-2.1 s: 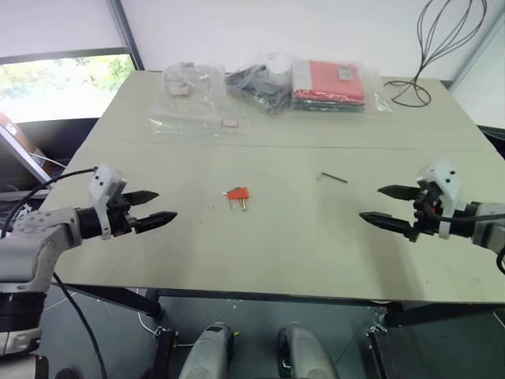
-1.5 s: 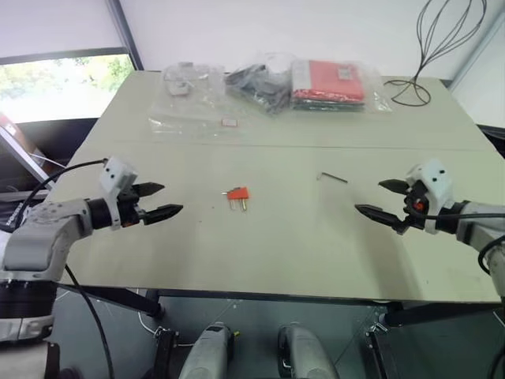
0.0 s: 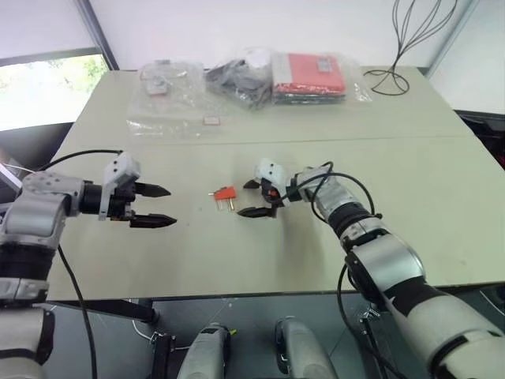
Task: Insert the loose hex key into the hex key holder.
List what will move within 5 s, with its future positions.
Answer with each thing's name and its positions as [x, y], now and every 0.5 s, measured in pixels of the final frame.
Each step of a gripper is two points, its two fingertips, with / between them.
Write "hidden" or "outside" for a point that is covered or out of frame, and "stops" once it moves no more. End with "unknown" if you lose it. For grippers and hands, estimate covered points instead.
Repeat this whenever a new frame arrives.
orange hex key holder: [225, 194] [220, 194] [210, 196] [210, 196] [221, 177] [238, 144] [240, 133] [240, 133] [239, 135] [238, 137] [235, 148]
left gripper: [171, 194]/[178, 220] [167, 206]/[177, 234] [167, 205]/[180, 233] [167, 199]/[181, 225] [167, 182]/[183, 205] [194, 152]/[209, 168] [234, 131]/[246, 144] [241, 129]/[252, 142] [241, 131]/[252, 142] [241, 132]/[252, 143] [239, 144]/[248, 154]
right gripper: [242, 186]/[237, 213] [239, 183]/[232, 208] [220, 190]/[214, 203] [219, 190]/[213, 201] [229, 171]/[224, 182] [247, 134]/[245, 150] [249, 121]/[250, 140] [250, 121]/[252, 140] [248, 123]/[251, 142] [247, 126]/[249, 144] [269, 134]/[268, 154]

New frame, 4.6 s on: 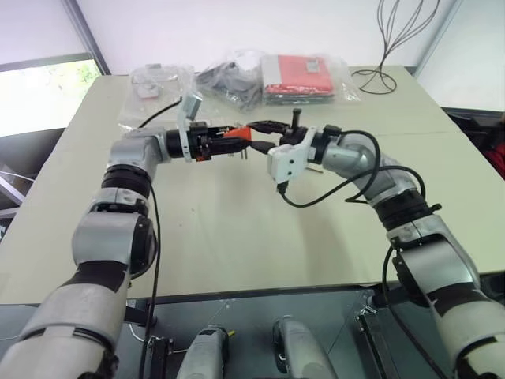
orange hex key holder: [238, 137] [234, 151] [231, 165] [226, 178] [215, 180] [205, 179] [197, 176] [192, 177] [194, 175] [190, 178] [180, 179]
L-shaped metal hex key: [309, 169] [308, 169] [307, 168] [306, 168] [304, 168] [302, 168] [299, 167] [296, 167] stops
left gripper: [241, 133]/[252, 143] [239, 147]/[247, 157] [236, 161]/[243, 172] [234, 175]/[239, 185] [223, 177]/[228, 186] [213, 175]/[219, 184] [205, 173]/[211, 181] [200, 173]/[206, 181] [201, 172]/[207, 179] [198, 174]/[204, 181] [189, 175]/[194, 182]
right gripper: [246, 125]/[249, 144] [275, 137]/[273, 156] [303, 149]/[297, 169] [321, 155]/[312, 175] [311, 154]/[303, 175] [307, 156]/[299, 175] [306, 162]/[301, 172] [300, 162]/[294, 172] [294, 157]/[284, 175] [290, 161]/[285, 164] [293, 165]/[288, 168]

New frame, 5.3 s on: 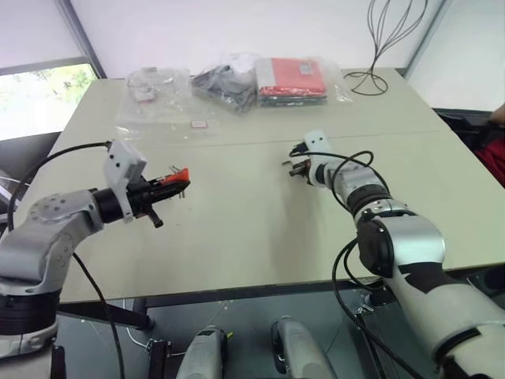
orange hex key holder: [177, 179] [231, 142] [272, 107] [281, 94] [281, 92] [280, 99] [280, 101] stops
L-shaped metal hex key: [294, 168] [327, 28] [308, 35] [302, 37] [297, 47] [293, 58] [292, 63] stops
left gripper: [185, 175]/[191, 182] [239, 141]/[244, 145] [281, 107]/[286, 111] [290, 94]/[295, 98] [290, 93]/[295, 96] [289, 99]/[293, 103] [288, 102]/[293, 106] stops
right gripper: [296, 164]/[293, 167] [330, 23]/[325, 25] [312, 31]/[307, 34] [305, 34]/[300, 36] [300, 44]/[295, 46] [297, 54]/[292, 55] [295, 58]/[291, 60] stops

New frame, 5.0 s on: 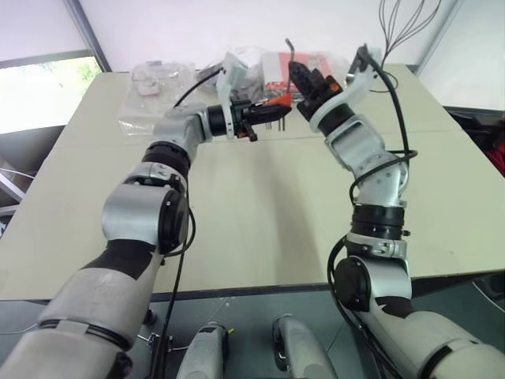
orange hex key holder: [279, 104] [278, 101] [277, 109] [276, 119] [272, 121] [273, 119] [274, 117] [274, 116] [273, 117] stops
L-shaped metal hex key: [290, 66] [293, 63] [290, 65] [286, 67] [286, 68] [282, 78] [282, 79] [283, 79] [282, 80] [283, 79] [283, 84]
left gripper: [287, 105]/[292, 109] [286, 102]/[291, 106] [286, 111]/[291, 114] [285, 120]/[290, 124] [281, 123]/[286, 127] [282, 121]/[287, 125] [282, 117]/[287, 121] [283, 117]/[287, 121] [282, 118]/[286, 122] stops
right gripper: [294, 62]/[289, 63] [295, 60]/[290, 62] [293, 62]/[288, 63] [289, 63]/[285, 64] [288, 64]/[284, 66] [284, 73]/[280, 75] [285, 74]/[280, 77] [286, 74]/[281, 76] [285, 75]/[281, 77] [285, 75]/[281, 77] [284, 79]/[280, 81]

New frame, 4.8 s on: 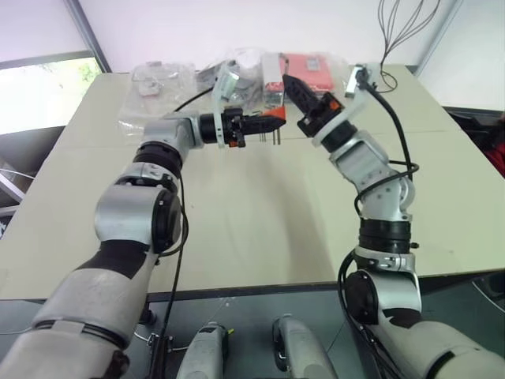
orange hex key holder: [272, 117] [271, 124] [270, 122] [269, 121] [268, 119] [268, 117] [264, 105] [259, 96] [235, 127] [214, 165] [215, 173]
L-shaped metal hex key: [285, 80] [279, 90] [280, 88] [282, 85] [282, 84] [284, 83] [275, 72] [266, 85] [242, 131] [219, 166] [218, 171]
left gripper: [282, 118]/[286, 122] [279, 125]/[284, 130] [278, 123]/[283, 128] [278, 121]/[282, 126] [277, 120]/[282, 125] [276, 118]/[281, 123] [273, 106]/[278, 111] [268, 97]/[273, 102] [242, 128]/[247, 132] [211, 163]/[220, 166] [201, 168]/[215, 171]
right gripper: [286, 74]/[282, 77] [281, 85]/[276, 87] [282, 83]/[278, 85] [284, 81]/[279, 83] [284, 79]/[279, 81] [286, 78]/[281, 80] [288, 92]/[272, 95] [292, 103]/[268, 106] [308, 122]/[283, 129] [321, 144]/[294, 156] [318, 148]/[292, 162]

